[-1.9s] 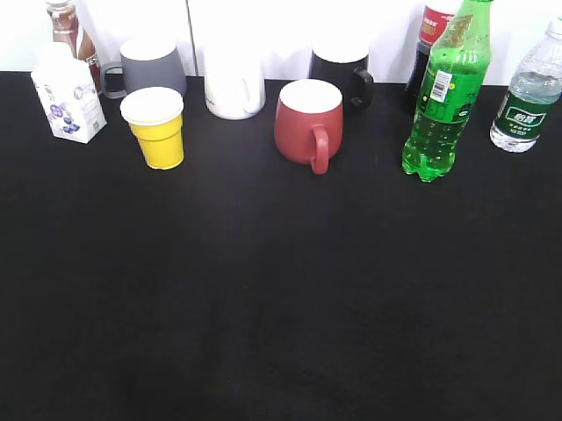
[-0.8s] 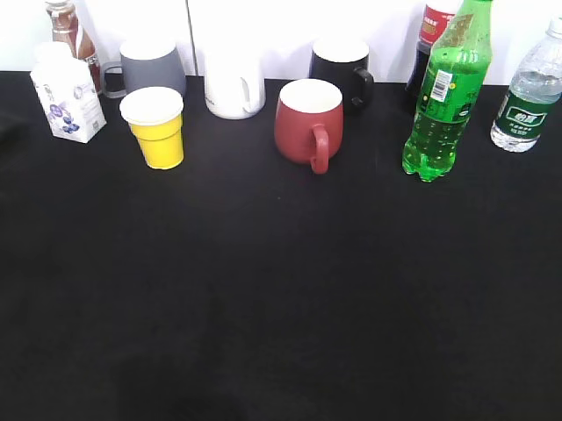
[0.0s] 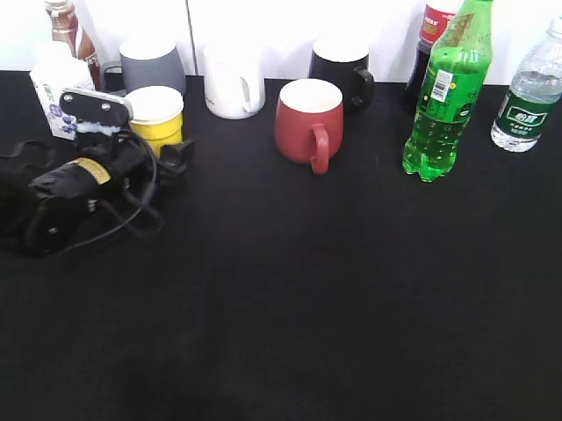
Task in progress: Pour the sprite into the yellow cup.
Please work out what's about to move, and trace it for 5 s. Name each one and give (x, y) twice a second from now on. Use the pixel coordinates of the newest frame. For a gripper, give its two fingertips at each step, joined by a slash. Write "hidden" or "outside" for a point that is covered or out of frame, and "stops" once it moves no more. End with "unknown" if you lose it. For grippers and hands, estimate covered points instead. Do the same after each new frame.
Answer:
yellow paper cup: (155, 126) (163, 115) (165, 130) (167, 141) (167, 141) (167, 141) (167, 141) (170, 143) (206, 171) (223, 182) (222, 181)
green Sprite bottle: (448, 89) (448, 89) (448, 89) (448, 89) (448, 89) (448, 89) (448, 89) (438, 95) (378, 112) (349, 115) (349, 111)
robot's left gripper: (144, 141)/(187, 149) (162, 114)/(192, 119) (165, 118)/(193, 133) (178, 139)/(204, 159) (178, 139)/(204, 160) (178, 139)/(204, 160) (178, 139)/(204, 160) (181, 141)/(207, 162) (237, 177)/(257, 206) stops
robot's right gripper: outside outside outside outside (457, 134)/(520, 139) (421, 117)/(478, 121) (411, 112)/(463, 114) (406, 120)/(441, 118) (357, 131)/(385, 100) (362, 120)/(380, 84) (361, 103)/(373, 67)

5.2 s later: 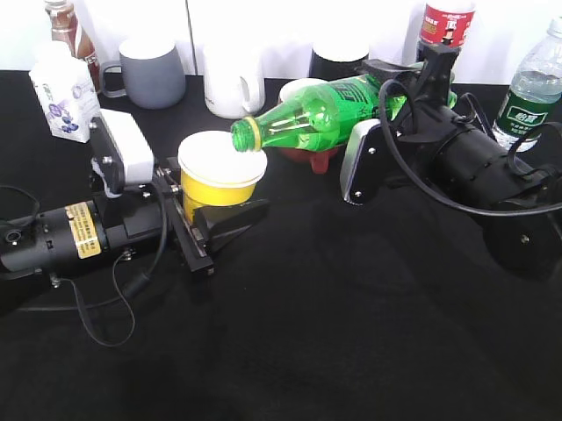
yellow paper cup: (221, 180) (221, 181) (211, 171) (201, 161) (183, 141) (151, 100) (168, 110) (170, 118) stops
green Sprite bottle: (350, 109) (350, 105) (373, 90) (396, 74) (413, 62) (416, 63) (420, 64) (420, 64) (438, 61) (439, 69) (428, 81)
robot's left gripper: (237, 179)/(258, 206) (237, 181)/(258, 208) (238, 185)/(259, 212) (236, 182)/(257, 209) (182, 139)/(211, 153) (164, 99)/(193, 107) (171, 106)/(198, 113) (176, 117)/(204, 126) (155, 144)/(192, 156) (63, 105)/(113, 119) (43, 103)/(94, 115)
robot's right gripper: (365, 102)/(376, 66) (366, 99)/(375, 63) (366, 97)/(375, 61) (361, 97)/(378, 61) (377, 85)/(412, 79) (377, 86)/(412, 80) (381, 86)/(416, 80) (381, 86)/(416, 80) (386, 84)/(422, 80) (412, 85)/(445, 84) (391, 98)/(436, 96)

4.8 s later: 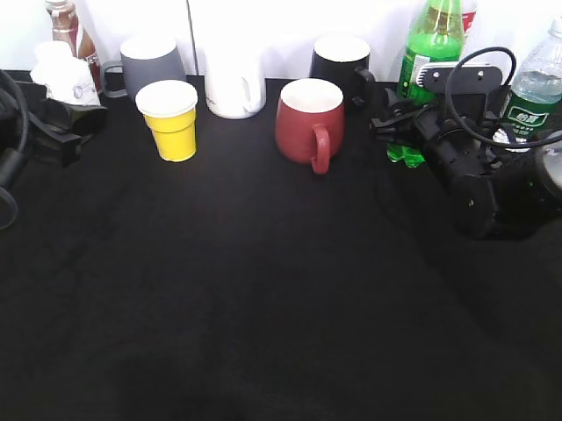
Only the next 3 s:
robot's left gripper: (45, 102)/(96, 117) (42, 111)/(93, 123) outside/(55, 244) outside outside outside outside
robot's right gripper: (395, 97)/(435, 96) (401, 122)/(448, 119) (417, 187)/(469, 184) outside outside outside outside

